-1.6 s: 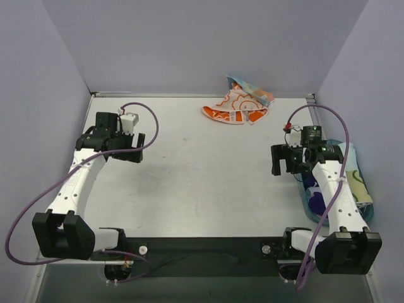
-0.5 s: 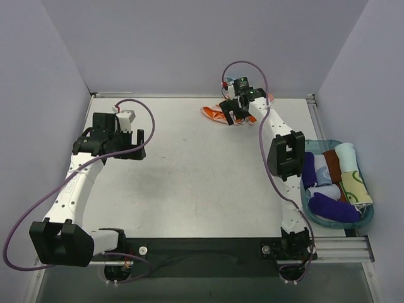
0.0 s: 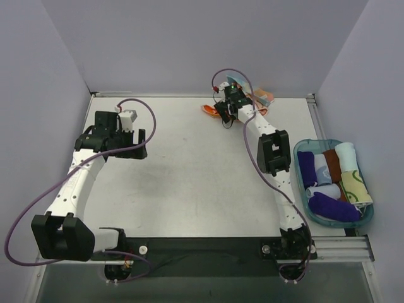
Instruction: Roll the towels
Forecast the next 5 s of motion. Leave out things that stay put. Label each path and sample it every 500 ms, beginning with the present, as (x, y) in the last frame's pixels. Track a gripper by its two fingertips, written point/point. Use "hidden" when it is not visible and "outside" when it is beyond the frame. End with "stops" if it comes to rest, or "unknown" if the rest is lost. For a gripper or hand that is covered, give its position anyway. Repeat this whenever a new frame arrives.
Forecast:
orange flower towel: (236, 107) (240, 106) (245, 105) (224, 111) (208, 121) (224, 156) (239, 163) (237, 163) (225, 164) (218, 171) (212, 170)
blue patchwork towel: (251, 92) (247, 97) (242, 101) (243, 104) stops
robot's left gripper: (126, 153)/(146, 154) (126, 147)/(146, 149) (125, 143)/(145, 144) (117, 139)/(137, 137) (121, 135)/(139, 133) (149, 146)/(163, 155) (192, 162)/(195, 179) (194, 174)/(194, 175) (161, 180)/(161, 180) (160, 177)/(160, 177) (152, 167)/(152, 167)
robot's right gripper: (228, 118)/(244, 108) (234, 117)/(235, 116) (240, 75)/(242, 74) (232, 76)/(234, 75) (208, 78)/(210, 77) (257, 131)/(258, 131) (264, 152)/(265, 153) (262, 150)/(263, 151) (268, 133)/(270, 135) (265, 141)/(280, 145) (249, 182)/(256, 175)

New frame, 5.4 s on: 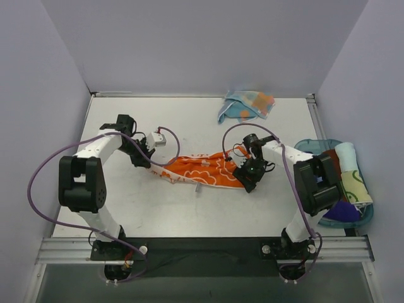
orange flower towel: (204, 170) (206, 169) (206, 169) (204, 169) (197, 163) (190, 147) (199, 136) (196, 131) (199, 145) (196, 181) (197, 181)
robot's left gripper: (150, 166)/(150, 166) (150, 158)/(150, 158) (149, 153)/(149, 153) (149, 156)/(149, 156) (148, 157)/(148, 157) (141, 130)/(141, 130) (138, 121)/(138, 121) (141, 111)/(141, 111) (142, 154)/(142, 154) (141, 198)/(141, 203) (138, 199)/(139, 202)
robot's right gripper: (248, 191)/(253, 184) (251, 184)/(252, 182) (246, 173)/(251, 165) (242, 193)/(245, 186) (243, 190)/(243, 189) (246, 144)/(247, 142) (262, 128)/(263, 127) (259, 111)/(260, 110) (257, 154)/(258, 152) (251, 200)/(253, 193) (249, 195)/(251, 192)

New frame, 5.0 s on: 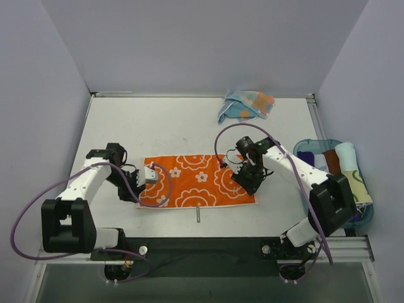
orange flower towel: (197, 181) (197, 181) (197, 181) (197, 181) (197, 181) (197, 181) (197, 181) (197, 181) (197, 180) (198, 178) (199, 172)
robot's left gripper: (138, 198)/(138, 202) (141, 205)/(141, 205) (139, 204)/(139, 204) (142, 158)/(145, 165) (141, 152)/(144, 154) (144, 153)/(147, 156) (143, 153)/(147, 157) (145, 155)/(146, 157) (145, 156)/(146, 156) (147, 153)/(147, 153) (145, 146)/(145, 146)
robot's right gripper: (250, 195)/(251, 191) (251, 201)/(252, 200) (250, 204)/(255, 198) (248, 155)/(263, 146) (248, 156)/(257, 152) (246, 158)/(255, 155) (245, 159)/(254, 155) (242, 156)/(251, 151) (244, 156)/(250, 154) (248, 152)/(250, 151) (252, 143)/(253, 143)

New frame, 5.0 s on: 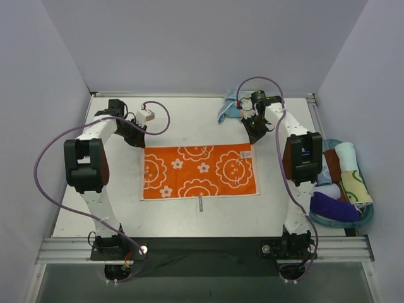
orange flower towel: (199, 172) (199, 179) (199, 182) (199, 184) (199, 186) (199, 185) (199, 185) (199, 187) (199, 187) (199, 177) (199, 175)
robot's left gripper: (145, 146)/(145, 146) (142, 163)/(142, 163) (143, 185)/(143, 185) (141, 178)/(141, 178) (143, 197)/(143, 197) (143, 198)/(143, 198) (143, 197)/(143, 197) (143, 186)/(144, 191) (146, 189)/(147, 192) (147, 188)/(149, 190) (152, 172)/(154, 173)
robot's right gripper: (252, 143)/(253, 143) (255, 154)/(257, 153) (254, 172)/(255, 172) (255, 169)/(256, 168) (254, 183)/(255, 183) (254, 179)/(255, 178) (257, 184)/(258, 184) (251, 181)/(259, 175) (249, 188)/(256, 184) (249, 171)/(256, 168) (245, 152)/(249, 151)

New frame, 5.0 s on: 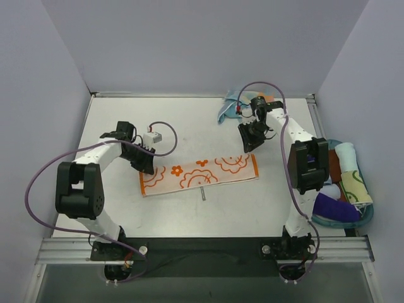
orange flower towel: (199, 175) (200, 174) (201, 174) (202, 174) (203, 172) (204, 170) (192, 173) (190, 174) stops
robot's left gripper: (152, 172)/(154, 173) (147, 171)/(147, 171) (144, 161)/(152, 164) (142, 158)/(150, 162) (142, 158)/(150, 162) (140, 157)/(154, 162) (140, 163)/(147, 165) (142, 168)/(149, 168) (142, 168)/(149, 169) (142, 169)/(150, 170) (151, 173)/(153, 174)
robot's right gripper: (245, 152)/(249, 151) (247, 158)/(249, 158) (249, 154)/(259, 152) (251, 167)/(259, 166) (255, 167)/(257, 167) (247, 158)/(249, 158) (217, 159)/(219, 159) (206, 166)/(208, 166) (203, 168)/(205, 168) (199, 170)/(204, 170) (205, 154)/(210, 153)

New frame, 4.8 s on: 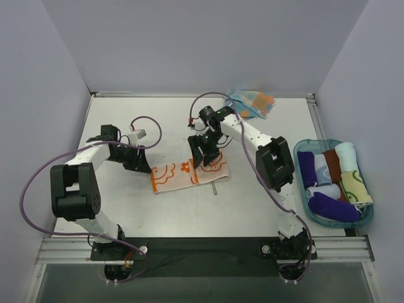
robot's left gripper: (147, 170)/(152, 171) (156, 177)/(157, 177) (165, 144)/(170, 145) (156, 157)/(162, 158) (168, 153)/(172, 153) (163, 140)/(169, 142) (182, 184)/(182, 199) (189, 197)/(188, 203) (191, 211)/(191, 211) (189, 203)/(189, 203) (187, 185)/(187, 186)
robot's right gripper: (196, 167)/(204, 165) (218, 166)/(221, 166) (202, 183)/(209, 182) (219, 167)/(226, 167) (214, 188)/(217, 188) (216, 176)/(224, 177) (199, 166)/(204, 167) (197, 178)/(200, 179) (198, 177)/(202, 178) (199, 179)/(203, 179) (199, 180)/(203, 180)

